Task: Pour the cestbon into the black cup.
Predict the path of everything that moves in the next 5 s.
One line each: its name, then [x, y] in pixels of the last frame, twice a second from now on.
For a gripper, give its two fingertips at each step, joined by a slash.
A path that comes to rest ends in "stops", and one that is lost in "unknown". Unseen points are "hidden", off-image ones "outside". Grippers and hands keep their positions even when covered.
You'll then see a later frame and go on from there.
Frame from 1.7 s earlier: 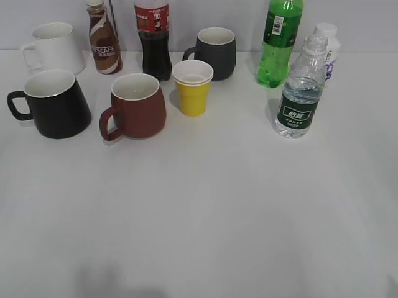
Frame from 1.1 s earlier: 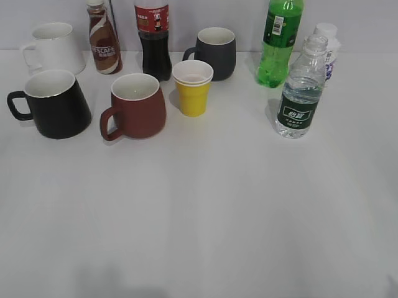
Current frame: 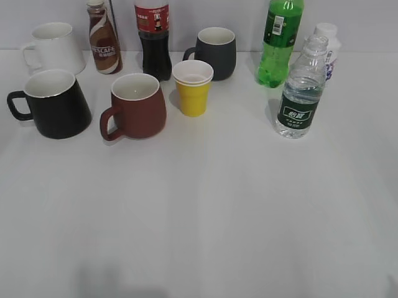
black mug: [52, 104] [52, 104] [52, 104] [52, 104] [53, 104] [58, 104] [51, 92] [46, 78] [45, 76] [48, 77] [78, 90]
clear Cestbon water bottle: [302, 89] [302, 89] [302, 89] [302, 89] [302, 89] [302, 89] [302, 89] [302, 89] [301, 89] [299, 86] [299, 72]
robot's left gripper: outside outside outside/[2, 105] [8, 114]/[22, 115] [7, 104]/[22, 105] [28, 99]/[31, 99] [17, 73]/[19, 73] [11, 62]/[13, 62] [11, 62]/[13, 62] [13, 62]/[15, 62] [40, 60]/[42, 61]
robot's right gripper: outside outside outside outside outside outside outside [316, 79]/[355, 72] [293, 112]/[326, 111] [275, 107]/[305, 106] [273, 101]/[300, 93]

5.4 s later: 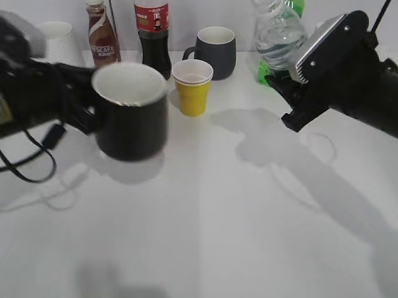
black mug: [126, 111] [181, 133] [185, 145] [186, 147] [186, 150] [187, 143] [153, 97] [78, 45] [68, 73] [57, 100] [56, 106]
clear Cestbon water bottle: [283, 45] [271, 62] [264, 63] [262, 66] [260, 69] [258, 65] [274, 54] [310, 44] [311, 53] [312, 63] [313, 75]
robot's left gripper: [110, 76]/[111, 78] [167, 95]/[169, 96] [172, 102]/[173, 104] [173, 105]/[175, 106] [174, 105]/[175, 107] [174, 104]/[176, 106] [150, 61]/[152, 62] [3, 17]/[5, 17] [18, 78]/[20, 78] [24, 95]/[31, 95] [4, 115]/[23, 115]
robot's right gripper: [271, 77]/[296, 51] [266, 81]/[281, 45] [266, 73]/[273, 37] [268, 71]/[270, 35] [268, 68]/[269, 32] [265, 67]/[270, 30] [254, 71]/[280, 50] [299, 78]/[328, 72] [289, 96]/[315, 93] [286, 90]/[312, 86] [286, 90]/[312, 86]

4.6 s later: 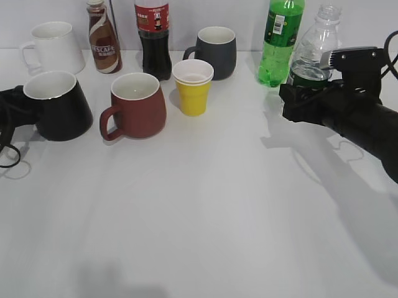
clear Cestbon water bottle: [313, 65] [313, 78] [313, 92] [315, 104] stops
robot's left gripper: [21, 94]/[33, 95] outside/[17, 119] outside/[6, 116] outside outside outside outside stops
robot's right gripper: [285, 90]/[311, 86] [286, 91]/[312, 88] [284, 114]/[309, 111] [291, 135]/[323, 128] [303, 114]/[339, 107] [337, 65]/[381, 53] outside outside outside stops

